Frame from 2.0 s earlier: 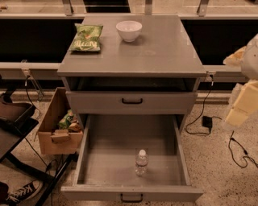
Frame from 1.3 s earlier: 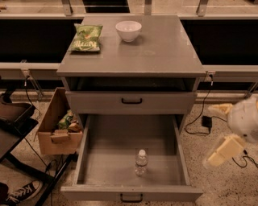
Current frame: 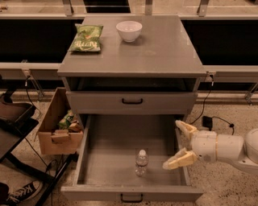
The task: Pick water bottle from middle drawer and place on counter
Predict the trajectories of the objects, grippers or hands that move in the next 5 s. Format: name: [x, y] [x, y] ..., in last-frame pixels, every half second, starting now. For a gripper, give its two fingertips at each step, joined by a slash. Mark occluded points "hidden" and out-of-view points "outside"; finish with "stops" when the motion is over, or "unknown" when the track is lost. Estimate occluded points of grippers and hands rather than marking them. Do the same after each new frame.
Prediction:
clear plastic water bottle: [141, 163] [141, 163] [141, 163] [141, 163] [141, 163] [141, 163] [141, 163] [142, 163] [142, 163] [149, 158] [160, 140]
robot gripper: [164, 166]/[177, 122] [159, 171]/[169, 130] [155, 174]/[164, 135] [152, 176]/[161, 140] [147, 176]/[155, 142] [140, 177]/[148, 142] [136, 175]/[143, 143] [133, 173]/[138, 146] [133, 167]/[135, 151] [140, 158]/[141, 148] [151, 138]/[152, 130]

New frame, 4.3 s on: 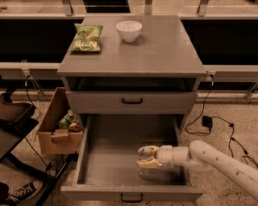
clear plastic water bottle: [146, 162] [156, 147] [168, 126] [186, 100] [196, 83] [202, 69] [207, 56] [203, 36] [193, 28] [185, 30] [178, 34]
robot gripper: [137, 163]/[138, 152] [147, 146]/[148, 137] [159, 123]/[160, 115] [177, 95]/[179, 89] [187, 76]/[189, 71] [192, 62]/[194, 58] [197, 47]/[199, 44] [194, 26]/[196, 24] [185, 20]/[187, 18] [175, 23]/[177, 21] [168, 28]/[170, 25]

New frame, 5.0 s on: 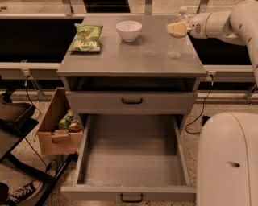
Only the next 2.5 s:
robot gripper: [168, 28]/[170, 25] [167, 28]/[169, 25] [166, 28]/[169, 25] [161, 34]/[171, 21] [163, 32]/[174, 17] [166, 29]/[177, 14]

